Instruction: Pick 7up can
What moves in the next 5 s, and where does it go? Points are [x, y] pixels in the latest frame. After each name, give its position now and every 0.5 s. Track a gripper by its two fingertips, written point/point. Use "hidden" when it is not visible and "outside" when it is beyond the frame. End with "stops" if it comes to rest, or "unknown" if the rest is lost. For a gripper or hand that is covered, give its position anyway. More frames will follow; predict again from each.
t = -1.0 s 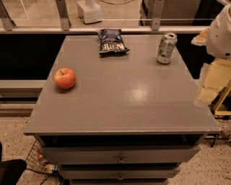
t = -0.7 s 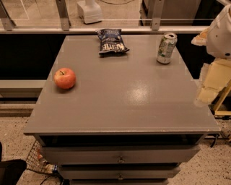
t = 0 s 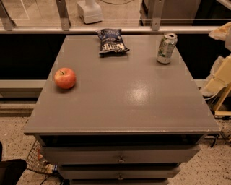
robot gripper: [204, 92]/[210, 35] [201, 77]/[221, 28] [198, 68]/[224, 24] [195, 62]/[223, 23] [187, 60]/[214, 26] [179, 60]/[203, 31] [173, 60]/[195, 35] [168, 60]/[188, 36] [163, 59]/[182, 38] [158, 54]/[171, 39] [156, 49]/[165, 40]

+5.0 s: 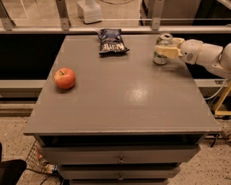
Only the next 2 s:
green and silver 7up can: [163, 49] [162, 49] [161, 49] [163, 44] [166, 37]
robot gripper: [156, 49]/[165, 40] [155, 49]/[164, 40] [155, 49]/[163, 40] [156, 44]/[164, 35] [158, 37]/[167, 27]

